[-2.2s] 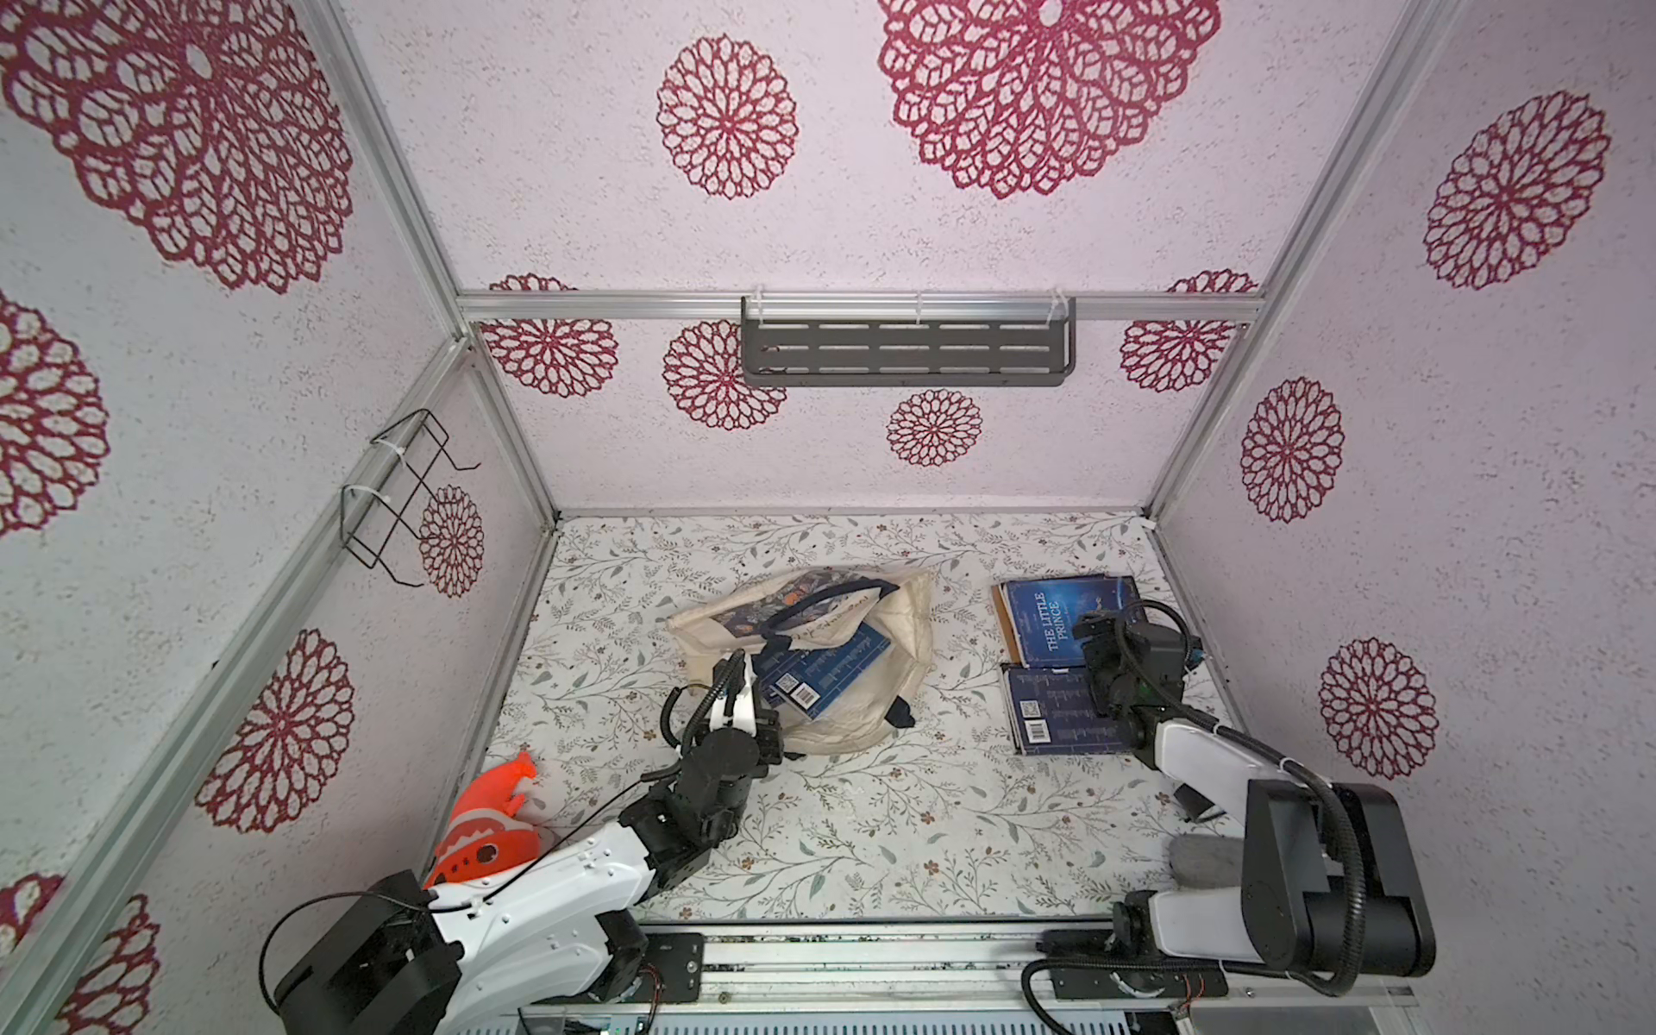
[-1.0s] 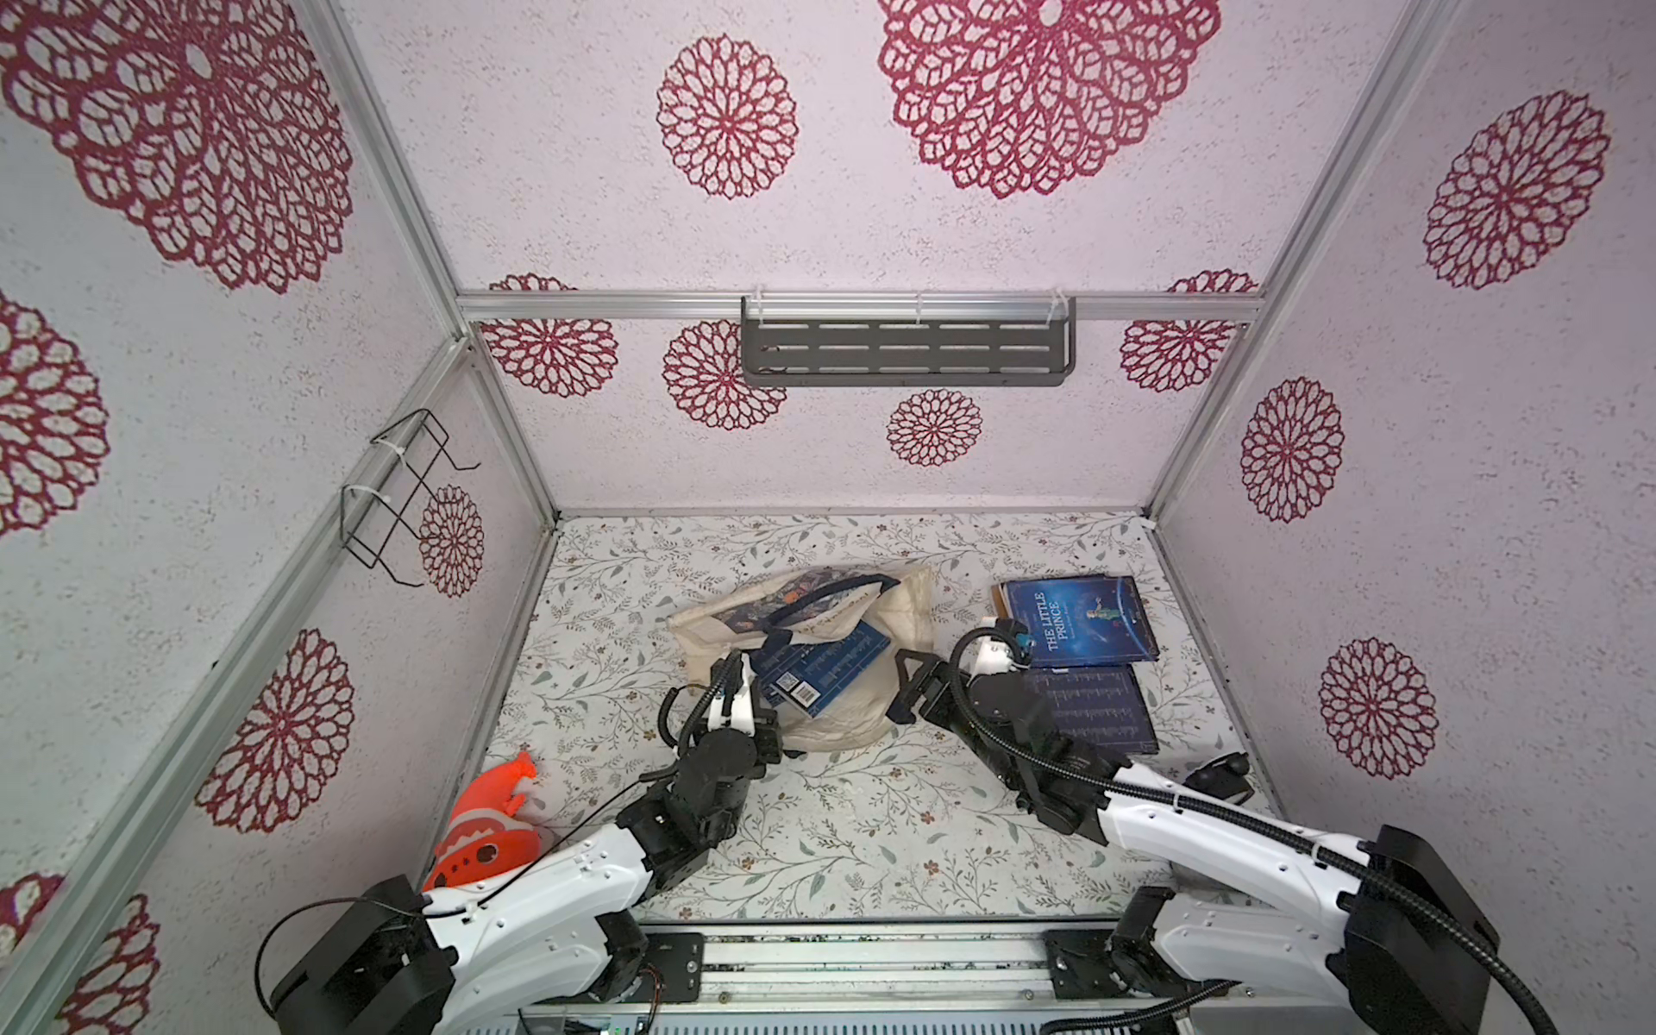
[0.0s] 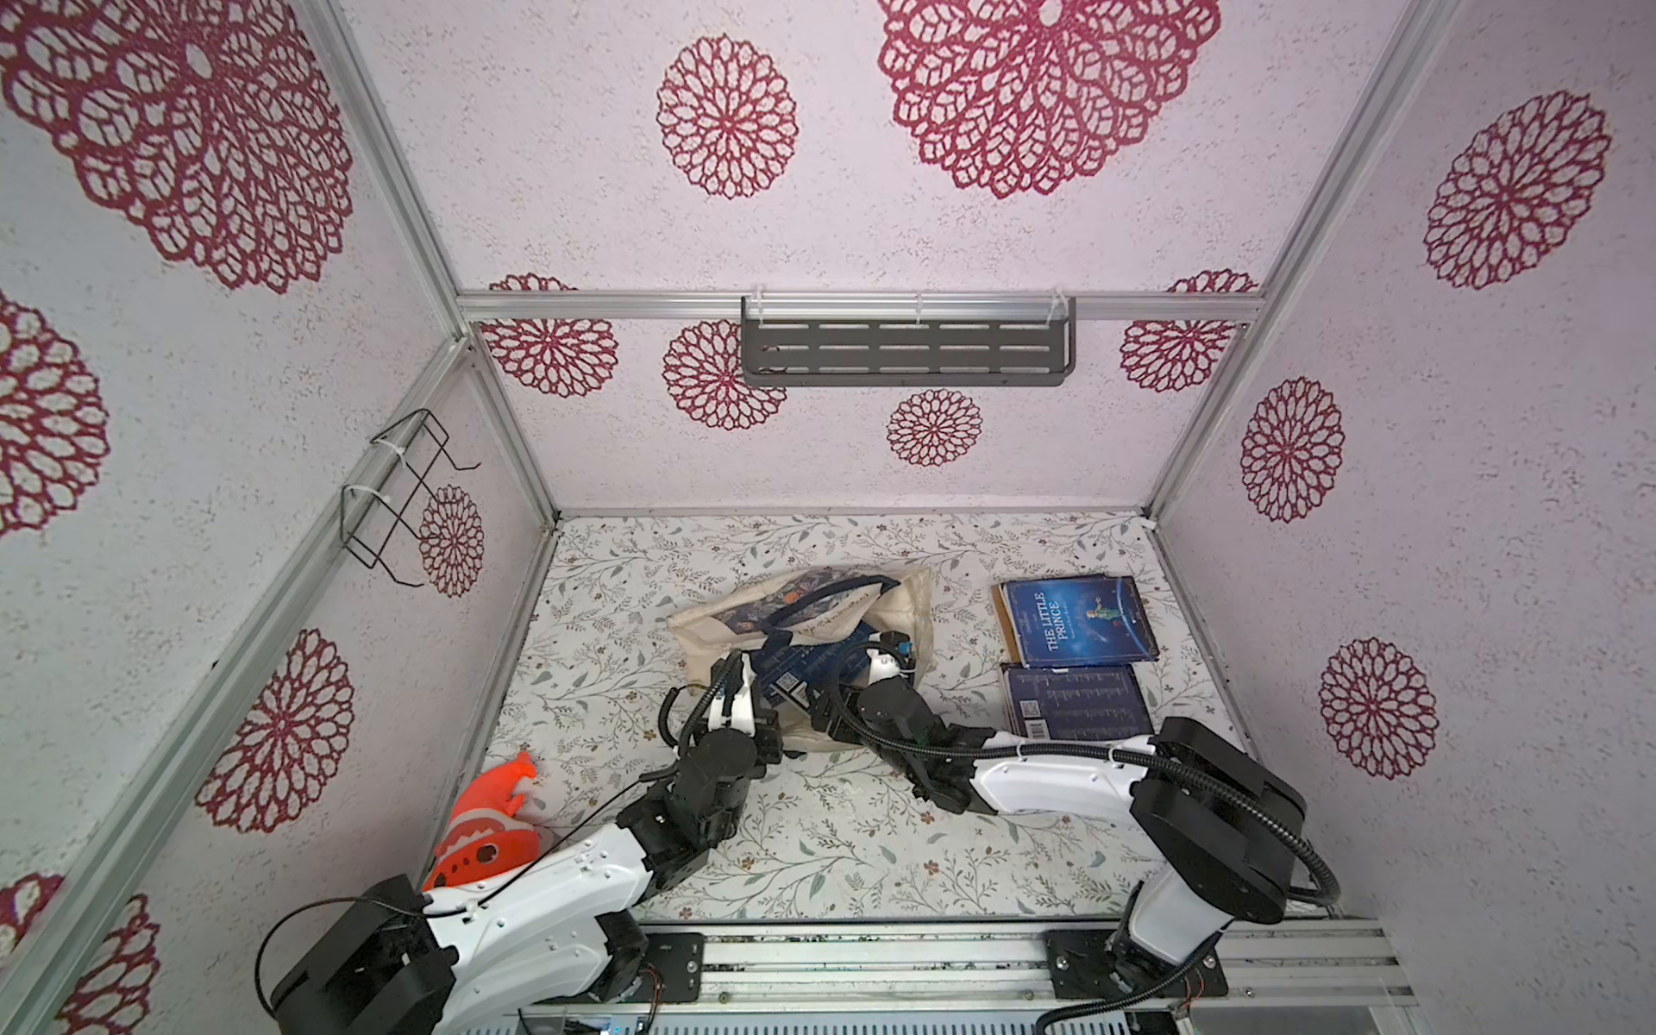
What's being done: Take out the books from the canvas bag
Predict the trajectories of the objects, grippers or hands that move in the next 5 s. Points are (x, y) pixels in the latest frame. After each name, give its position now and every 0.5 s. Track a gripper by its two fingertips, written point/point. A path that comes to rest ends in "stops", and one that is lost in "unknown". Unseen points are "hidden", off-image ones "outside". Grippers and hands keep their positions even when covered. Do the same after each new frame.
robot's right gripper: (808, 687)/(853, 697) (806, 695)/(850, 705) (816, 699)/(855, 714) (819, 699)/(857, 717) (811, 699)/(850, 718) (814, 698)/(853, 716) (818, 699)/(857, 716) (828, 689)/(859, 705) (825, 678)/(852, 697) (814, 665)/(829, 674) (801, 656)/(823, 669)

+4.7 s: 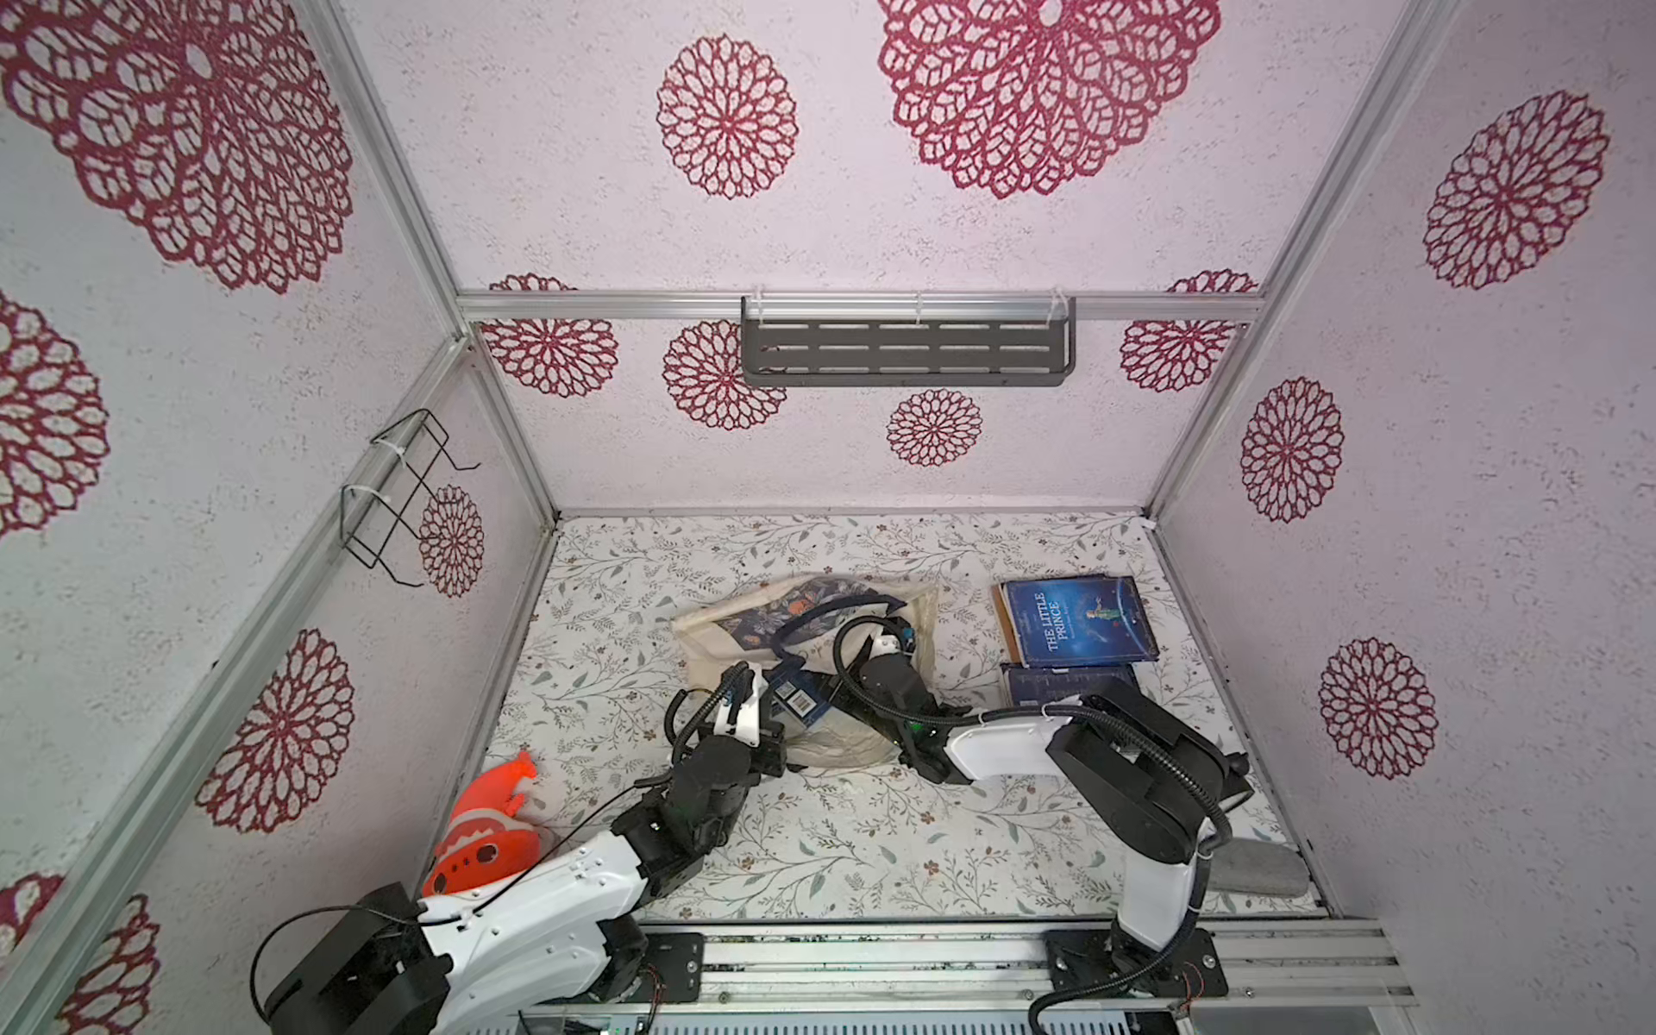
dark blue book: (818, 668) (815, 668) (812, 665) (811, 665) (811, 670) (819, 676) (830, 682) (841, 688) (908, 670) (981, 664) (1047, 668)
robot's right gripper: (812, 660)/(835, 673) (794, 656)/(816, 669) (772, 637)/(793, 648) (780, 641)/(784, 643) (792, 654)/(797, 656) (812, 667)/(817, 667) (837, 677)/(842, 677) (855, 680)/(860, 679) (913, 667)/(918, 667) (1009, 664)/(1014, 665) (1062, 675)/(1066, 678)

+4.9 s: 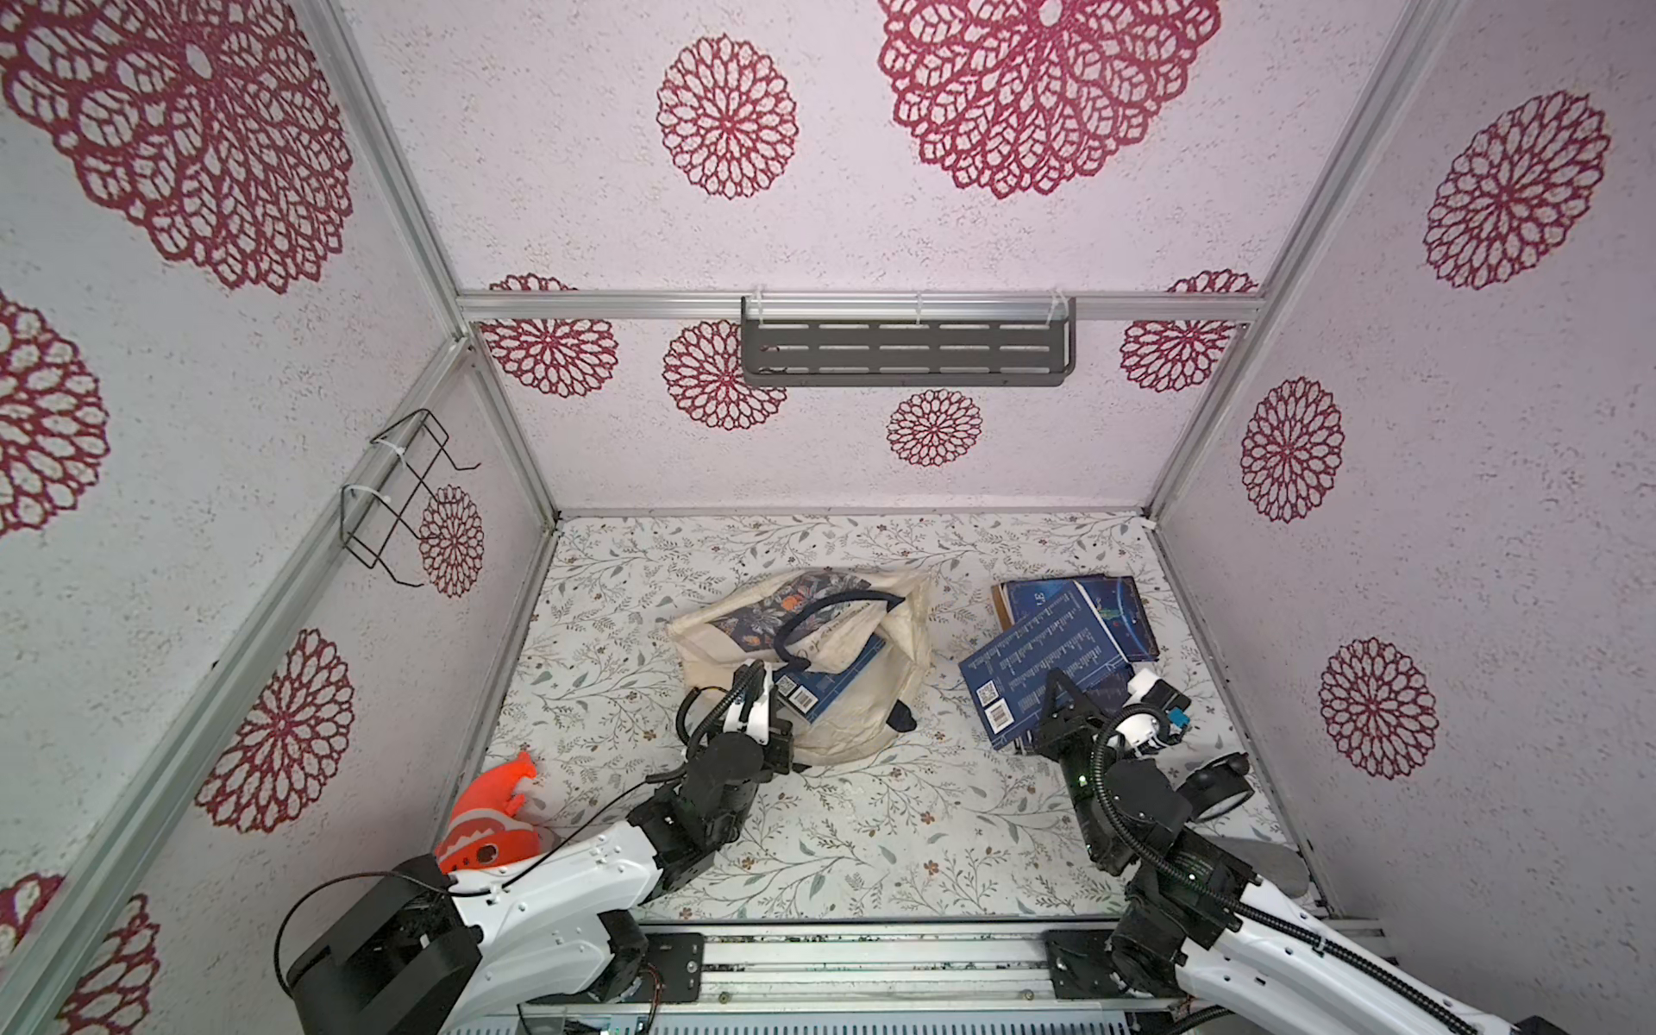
dark blue book: (1043, 665) (1065, 679) (1087, 693) (1088, 704) (1083, 708) stops
robot's right gripper: (1051, 672)/(1056, 675) (1096, 689)/(1100, 693) (1103, 700)/(1106, 705) (1101, 708)/(1104, 713) (1101, 721)/(1102, 727) (1102, 722)/(1104, 731) (1092, 699)/(1099, 746) (1086, 692)/(1095, 746) (1087, 693)/(1098, 756) (1100, 666)/(1121, 728) (989, 658)/(1022, 697)

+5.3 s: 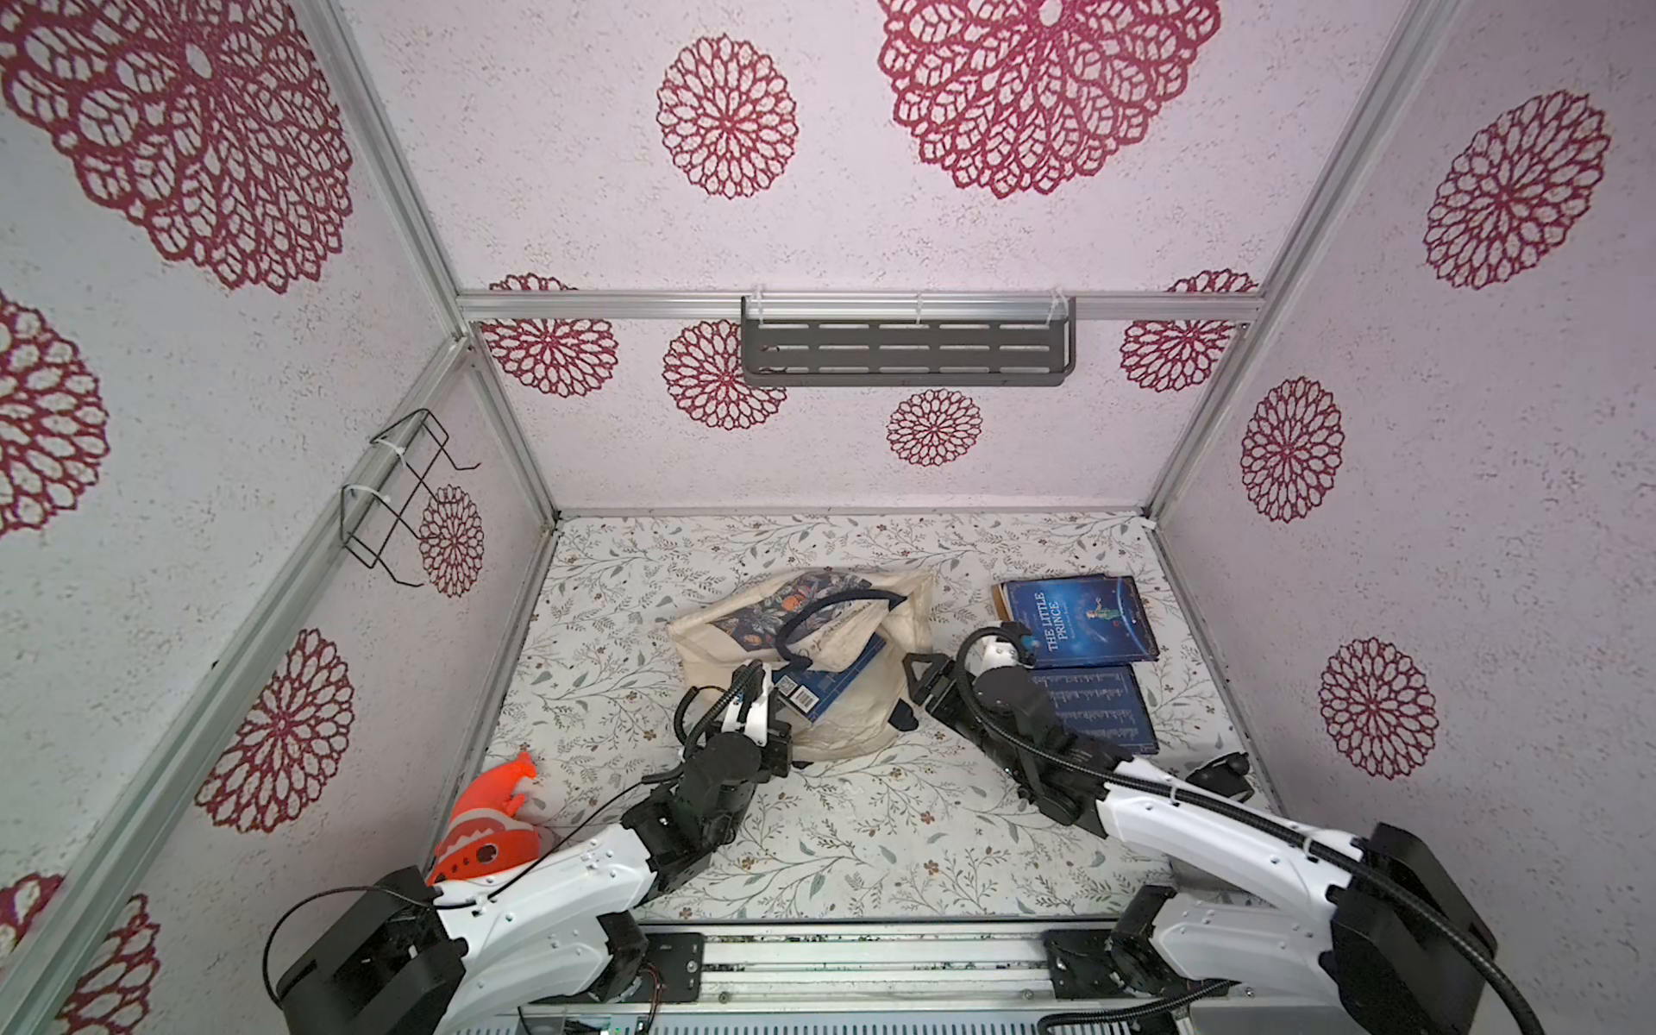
robot's right gripper: (907, 660)/(940, 683) (837, 678)/(869, 694) (823, 693)/(855, 714) (820, 676)/(842, 695) (815, 662)/(828, 674) (801, 642)/(812, 652) (796, 630)/(802, 636) (810, 640)/(813, 643) (830, 646)/(834, 647) (842, 651)/(847, 652) (856, 659)/(861, 660)

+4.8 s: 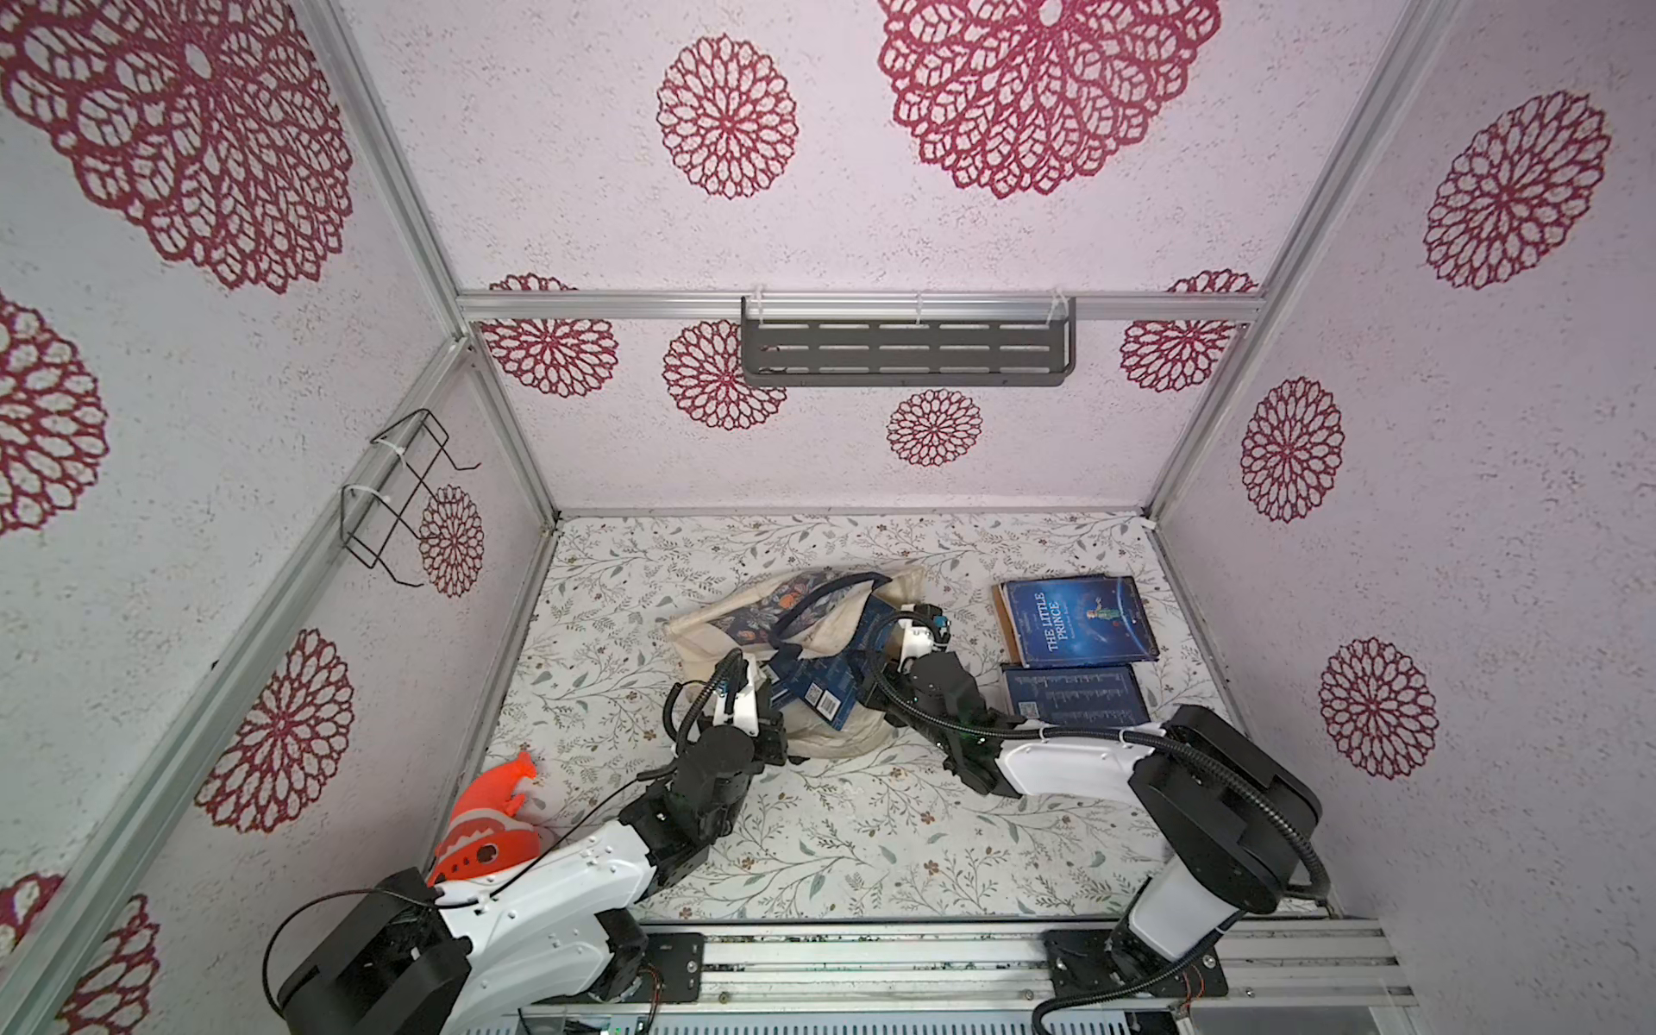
dark blue book: (833, 662) (860, 662) (898, 656) (1014, 610) (1090, 596) (1096, 614) (1086, 618) stops
robot's right gripper: (850, 655)/(854, 656) (866, 668)/(870, 668) (902, 668)/(906, 668) (1019, 624)/(1023, 626) (1100, 606)/(1104, 610) (1115, 619)/(1117, 623) (1102, 629)/(1103, 634) (1096, 624)/(1098, 633) (1086, 619)/(1097, 666) (1088, 606)/(1100, 656) (1085, 616)/(1097, 670)

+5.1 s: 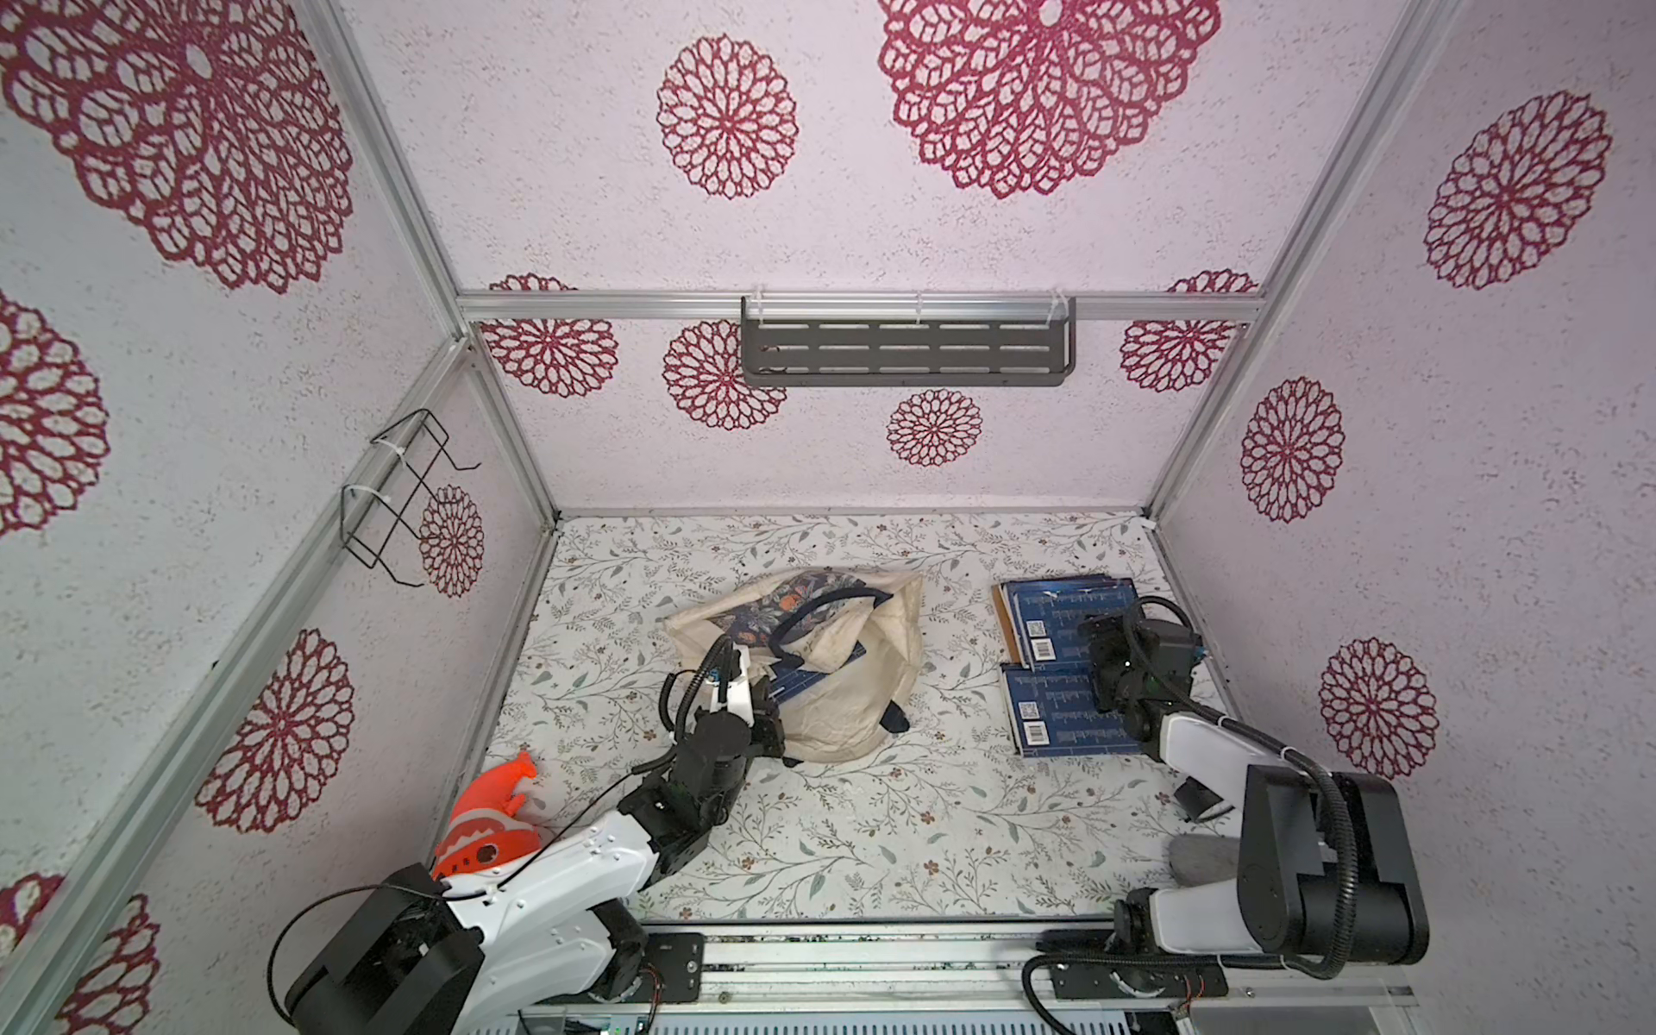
robot's left gripper: (763, 680)/(764, 680) (764, 680)/(765, 680) (753, 677)/(770, 678) (733, 677)/(786, 678) (751, 679)/(822, 690) (812, 655)/(870, 690) (834, 648)/(879, 695) (817, 647)/(855, 694) (808, 638)/(808, 638) (784, 596)/(785, 596) (783, 606)/(784, 606)
robot's right gripper: (1084, 616)/(1095, 669) (1080, 612)/(1092, 666) (1056, 609)/(1074, 663) (1008, 637)/(1046, 676) (998, 671)/(1044, 699) (1003, 672)/(1049, 699) (1011, 674)/(1058, 703) (1010, 680)/(1058, 709) (1002, 680)/(1048, 707) (953, 690)/(997, 705) (869, 708)/(915, 717)

